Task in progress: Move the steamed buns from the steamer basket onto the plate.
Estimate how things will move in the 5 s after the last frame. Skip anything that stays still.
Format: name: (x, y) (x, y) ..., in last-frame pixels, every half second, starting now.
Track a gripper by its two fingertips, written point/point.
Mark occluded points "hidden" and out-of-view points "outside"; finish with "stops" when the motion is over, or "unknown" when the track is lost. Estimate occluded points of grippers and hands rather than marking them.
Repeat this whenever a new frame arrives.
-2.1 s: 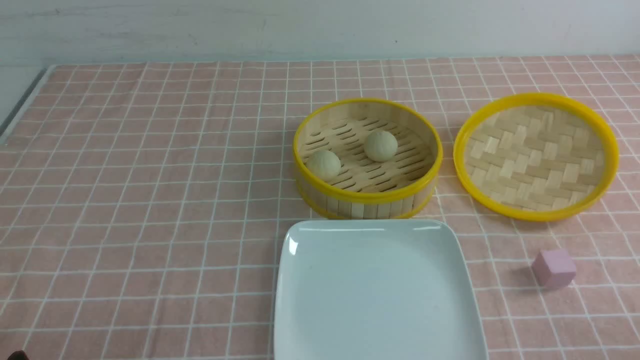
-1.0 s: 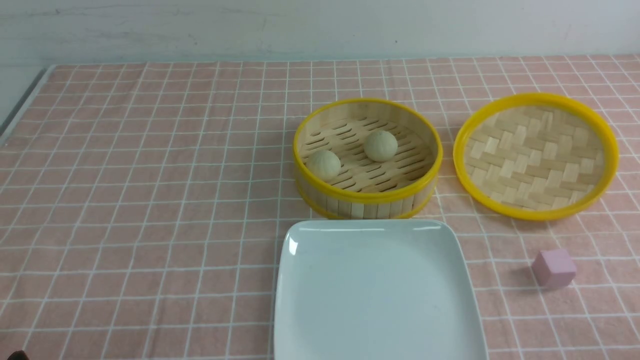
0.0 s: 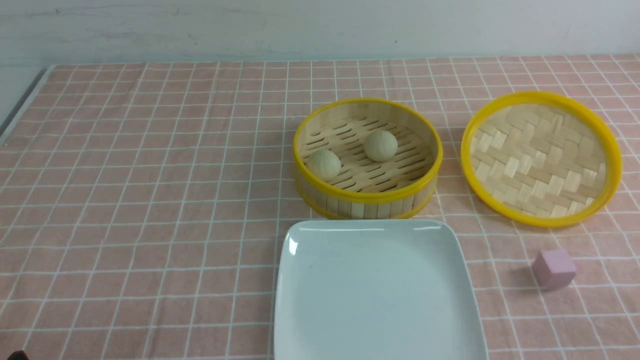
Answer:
robot's left gripper: outside outside outside outside (7, 338)/(29, 328) (4, 333)/(26, 323) (12, 330)/(30, 318) (18, 329)/(48, 308) outside/(24, 285) (91, 271)/(127, 282) (100, 237)/(135, 250)
robot's right gripper: outside outside outside outside outside outside outside outside outside (618, 90)/outside (472, 124)/(486, 104)

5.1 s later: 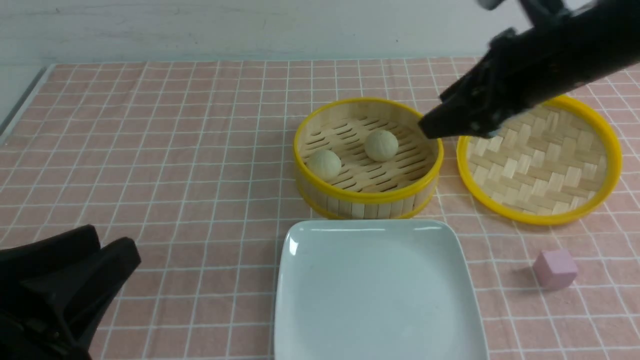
pale steamed bun: (381, 146) (381, 146) (382, 146) (386, 128) (400, 67) (433, 135) (432, 235) (414, 242) stops
robot's left gripper: (97, 235)/(133, 248) (97, 236)/(133, 249) (97, 236)/(133, 249) (97, 236)/(133, 249) (97, 236)/(133, 249) (88, 229)/(124, 241) (154, 184)/(181, 189) (187, 153)/(208, 156) (247, 150)/(269, 161) (279, 144)/(300, 153) (317, 152)/(334, 170)
robot's right gripper: (425, 129)/(442, 107) (388, 131)/(412, 115) (378, 145)/(400, 130) (380, 143)/(387, 139) (403, 45)/(405, 44) (444, 88)/(445, 87) (415, 242)/(416, 241) (412, 247)/(417, 240) (407, 209)/(437, 177) (544, 77)/(595, 34) (583, 115)/(634, 72)

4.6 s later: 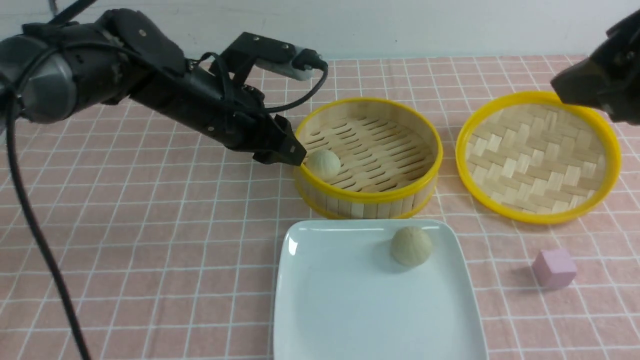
pale steamed bun: (324, 165) (324, 165) (324, 165) hidden (332, 159) (319, 137) (312, 125) (350, 203) (343, 229) (337, 255) (336, 260)
robot's left gripper: (283, 148)/(303, 157) (314, 157)/(335, 177) (309, 119)/(337, 141) (320, 154)/(346, 176) (331, 162)/(340, 171) (334, 86)/(338, 89) (303, 113)/(307, 117) (344, 203)/(350, 205) (339, 242)/(356, 250) (333, 222)/(362, 235) (270, 85)/(311, 107)
robot's right gripper: (558, 88)/(610, 44) (584, 118)/(636, 75) (588, 121)/(639, 78) (589, 122)/(639, 79) (589, 122)/(639, 80) (589, 121)/(639, 79) (583, 106)/(630, 66) (574, 133)/(616, 95) (575, 129)/(618, 91) (571, 117)/(614, 79) outside

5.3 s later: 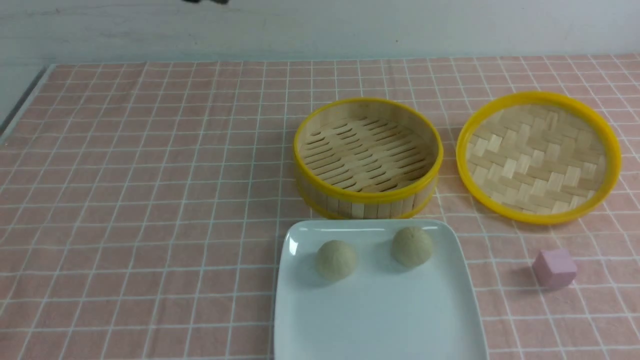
robot's left gripper: outside outside outside outside outside outside outside outside outside (124, 44)/(182, 62) (52, 259)/(106, 260)
robot's right gripper: outside outside outside outside outside (629, 359)/outside outside outside stops

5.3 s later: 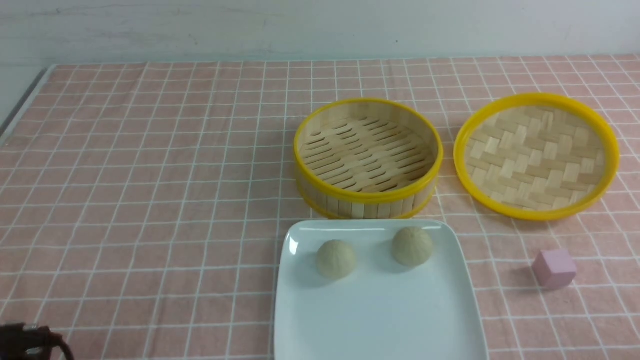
robot's left gripper: outside/(44, 336) outside/(1, 355) outside outside outside stops
robot's right gripper: outside outside outside outside outside outside outside outside (634, 357)/outside outside outside

